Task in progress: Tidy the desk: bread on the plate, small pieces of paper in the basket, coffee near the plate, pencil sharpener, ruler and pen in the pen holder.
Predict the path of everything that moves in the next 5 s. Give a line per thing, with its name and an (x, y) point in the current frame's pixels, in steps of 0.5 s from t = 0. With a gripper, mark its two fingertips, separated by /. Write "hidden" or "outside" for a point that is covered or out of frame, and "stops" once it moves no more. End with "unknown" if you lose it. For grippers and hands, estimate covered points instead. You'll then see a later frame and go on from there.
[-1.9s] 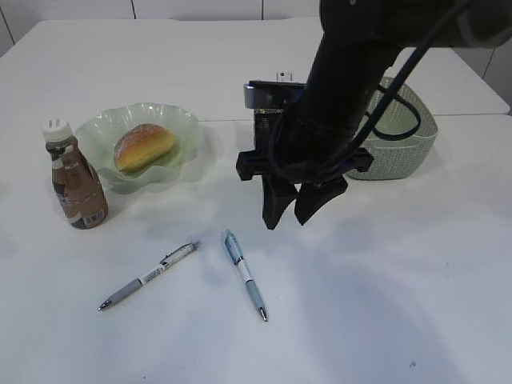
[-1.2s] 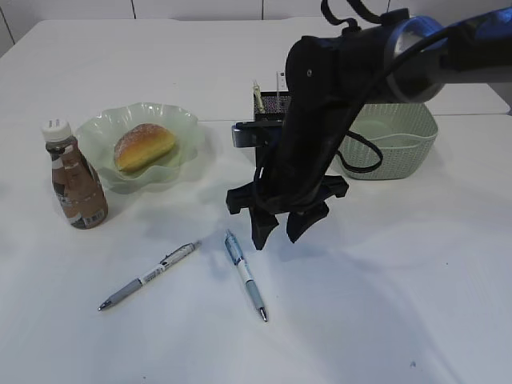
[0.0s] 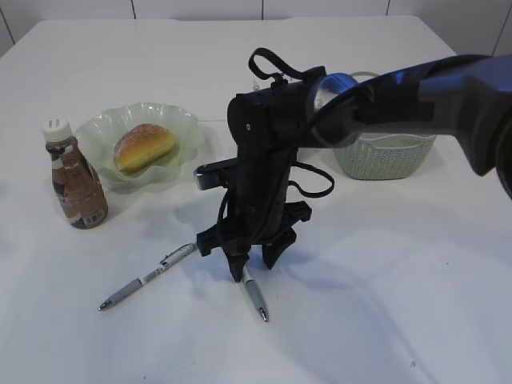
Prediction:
blue and white pen: (246, 275) (253, 273) (260, 271) (262, 270) (256, 253) (243, 207) (244, 158) (229, 125) (224, 80) (246, 45) (254, 42)
robot's right gripper: (235, 275)/(265, 265) (238, 274)/(267, 262) (243, 273)/(269, 261) (254, 273)/(265, 268) (257, 270)/(263, 267) (238, 213)/(245, 211) (242, 161)/(248, 158) (230, 130)/(236, 127) (231, 83)/(237, 81) (248, 50)/(254, 47) (266, 33)/(272, 31)

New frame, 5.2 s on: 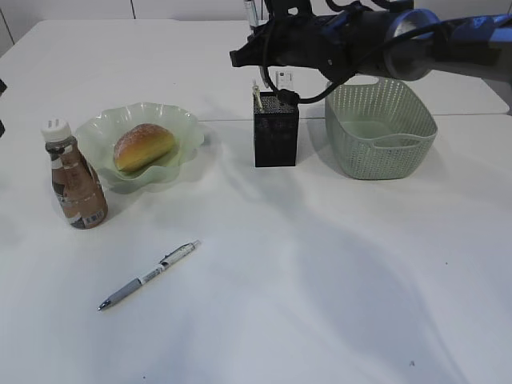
blue and white pen: (258, 41) (262, 50) (267, 66) (273, 70) (275, 70) (277, 77) (273, 108) (270, 121) stops
robot's left gripper: outside outside outside outside outside outside outside outside outside outside outside/(19, 152)
robot's right gripper: (261, 42)/(267, 40) (266, 58)/(271, 56) (266, 76)/(271, 74) (278, 76)/(283, 74) (278, 77)/(283, 75) (278, 80)/(285, 78) (278, 88)/(291, 83) (291, 72)/(306, 69) (334, 67)/(353, 64) (376, 78)/(398, 75) (373, 130)/(397, 127)

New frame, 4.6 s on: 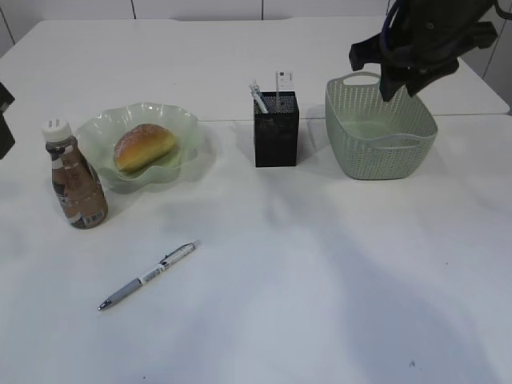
robot's left gripper: outside/(2, 148) outside/(20, 153) (10, 175)/(39, 191) (69, 197)/(94, 214) (105, 226)/(127, 242) (135, 243)/(155, 258) (144, 251)/(164, 265) (146, 259)/(165, 273) (144, 270)/(163, 284) (148, 273)/(159, 281) (151, 276)/(155, 278)
robot's right gripper: (385, 98)/(409, 94) (367, 131)/(395, 128) (359, 132)/(393, 130) (361, 132)/(396, 130) stops

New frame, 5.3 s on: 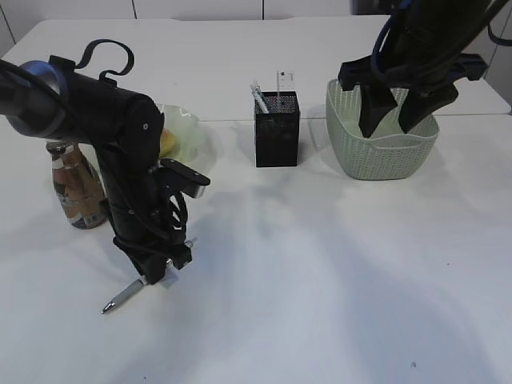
grey and white pen: (150, 275) (147, 285) (157, 265) (170, 238) (192, 193) (229, 120) (258, 69) (283, 30) (295, 35) (296, 41) (290, 46)
robot's left gripper: (154, 277)/(158, 280) (151, 286)/(155, 289) (147, 291)/(151, 294) (167, 257)/(171, 259) (191, 194)/(195, 196) (228, 116)/(233, 117) (251, 55)/(257, 55) (286, 25)/(291, 25) (294, 34)/(300, 35) (294, 36)/(300, 37) (292, 47)/(298, 48)
robot's right gripper: (365, 132)/(400, 129) (370, 132)/(404, 127) (381, 129)/(415, 125) (385, 128)/(420, 125) (431, 120)/(467, 121) (439, 126)/(475, 127) (432, 145)/(466, 146) stops

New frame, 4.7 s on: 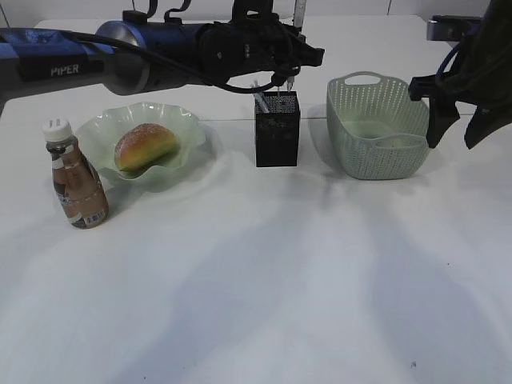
grey and white pen: (295, 42) (287, 48) (284, 59) (279, 73) (277, 89) (277, 105) (277, 122) stops
robot's left gripper: (295, 40)/(300, 41) (286, 46)/(292, 47) (284, 47)/(290, 48) (277, 53)/(284, 54) (277, 55)/(284, 56) (273, 59)/(286, 62) (246, 37)/(263, 41) outside outside outside outside
robot's right gripper: (433, 144)/(466, 145) (433, 144)/(466, 145) (432, 144)/(466, 145) (432, 144)/(466, 145) (432, 144)/(466, 145) (432, 144)/(466, 145) (431, 143)/(465, 144) (431, 144)/(464, 143) (445, 101)/(480, 100) (446, 50)/(482, 52) (491, 17)/outside

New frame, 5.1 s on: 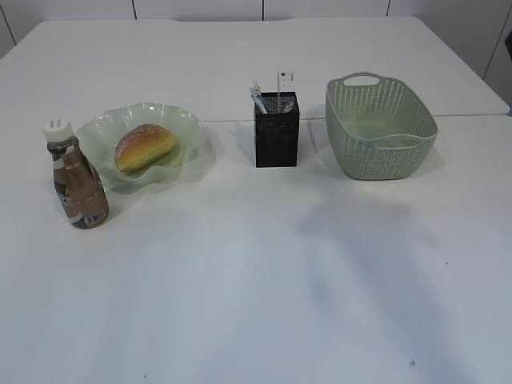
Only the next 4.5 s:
robot's right gripper: (509, 48)/outside outside outside outside outside outside outside outside outside outside

